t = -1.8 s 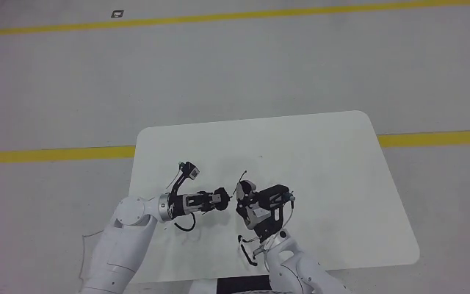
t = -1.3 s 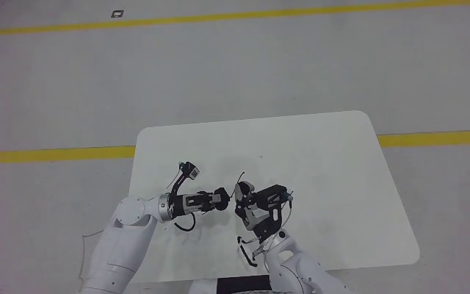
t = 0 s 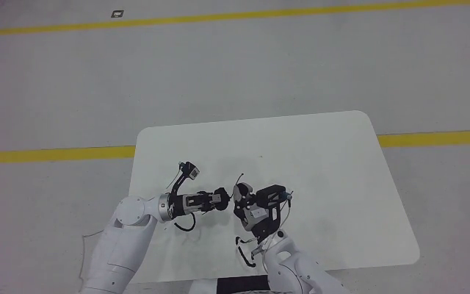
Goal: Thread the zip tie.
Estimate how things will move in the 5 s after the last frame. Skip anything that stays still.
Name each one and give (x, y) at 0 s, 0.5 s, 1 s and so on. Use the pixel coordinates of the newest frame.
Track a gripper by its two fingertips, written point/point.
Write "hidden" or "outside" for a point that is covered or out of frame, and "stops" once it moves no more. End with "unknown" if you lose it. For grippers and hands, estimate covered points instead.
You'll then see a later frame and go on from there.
black zip tie: (236, 185) (237, 184) (235, 185) (235, 186) (234, 186) (235, 186) (233, 188) (235, 185) (230, 183) (224, 182) (218, 180)
black zip tie: (217, 204) (217, 204) (217, 204) (217, 204) (217, 204) (217, 204) (217, 204) (217, 204) (214, 201) (210, 198) (206, 195)
robot's left gripper: (229, 197)/(229, 197) (229, 197)/(229, 197) (229, 197)/(229, 197) (229, 197)/(229, 197) (229, 197)/(229, 197) (229, 197)/(229, 197) (229, 197)/(229, 197) (229, 197)/(229, 197) (229, 197)/(229, 197) (228, 195)/(228, 195) (217, 190)/(217, 190)
robot's right gripper: (235, 186)/(235, 186) (237, 185)/(237, 185) (233, 186)/(234, 186) (234, 187)/(234, 187) (234, 188)/(234, 188) (233, 188)/(233, 188) (231, 189)/(232, 189) (233, 190)/(233, 189) (222, 196)/(254, 187) (220, 202)/(258, 189) (236, 199)/(252, 200)

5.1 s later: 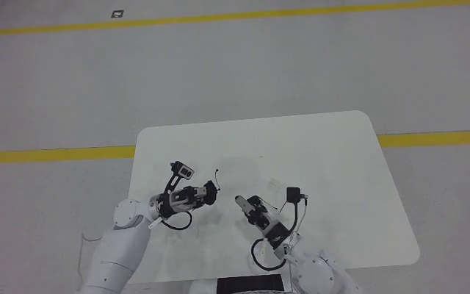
robot's right gripper: (237, 198)/(248, 202) (241, 193)/(244, 204) (254, 180)/(237, 202) (255, 177)/(232, 202) (257, 177)/(229, 203) (235, 188)/(227, 195) (226, 193)/(220, 199) (222, 194)/(219, 197) (223, 191)/(219, 195) stops

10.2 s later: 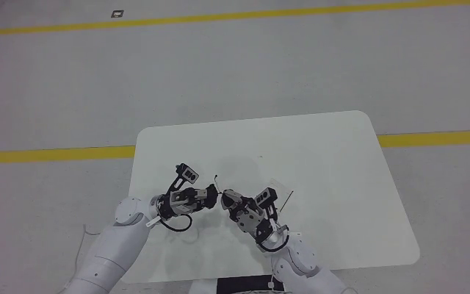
black zip tie: (218, 188) (220, 191) (223, 192) (227, 192) (230, 193) (231, 192) (233, 192) (235, 192) (237, 192) (239, 191) (241, 190)
robot's right gripper: (224, 190)/(224, 190) (227, 190)/(227, 191) (231, 190)/(230, 190) (234, 189)/(234, 189) (238, 189)/(237, 189) (240, 188)/(239, 189) (242, 189)/(242, 189) (244, 188)/(244, 188) (248, 187)/(248, 187) (251, 186)/(251, 186) (252, 185)/(252, 186)

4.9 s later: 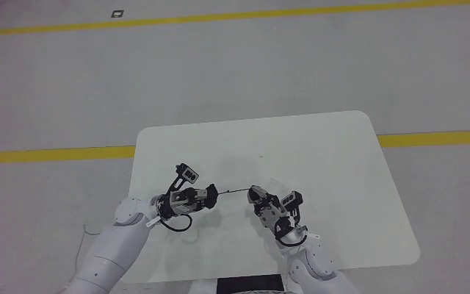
black zip tie: (241, 190) (242, 190) (239, 192) (234, 195) (229, 199) (224, 189) (220, 176) (217, 168) stops
black zip tie: (214, 195) (215, 195) (216, 196) (217, 198) (218, 200) (214, 191) (210, 180) (207, 173) stops
robot's left gripper: (218, 193)/(217, 193) (218, 193)/(217, 193) (218, 193)/(217, 193) (218, 193)/(217, 193) (221, 196)/(221, 196) (220, 195)/(220, 195) (211, 176)/(211, 176) (208, 172)/(208, 172) stops
robot's right gripper: (252, 185)/(252, 186) (254, 185)/(254, 185) (259, 182)/(255, 185) (279, 175)/(256, 194) (276, 171)/(266, 182) (275, 171)/(269, 181) (276, 171)/(286, 169) (284, 168)/(293, 168) stops

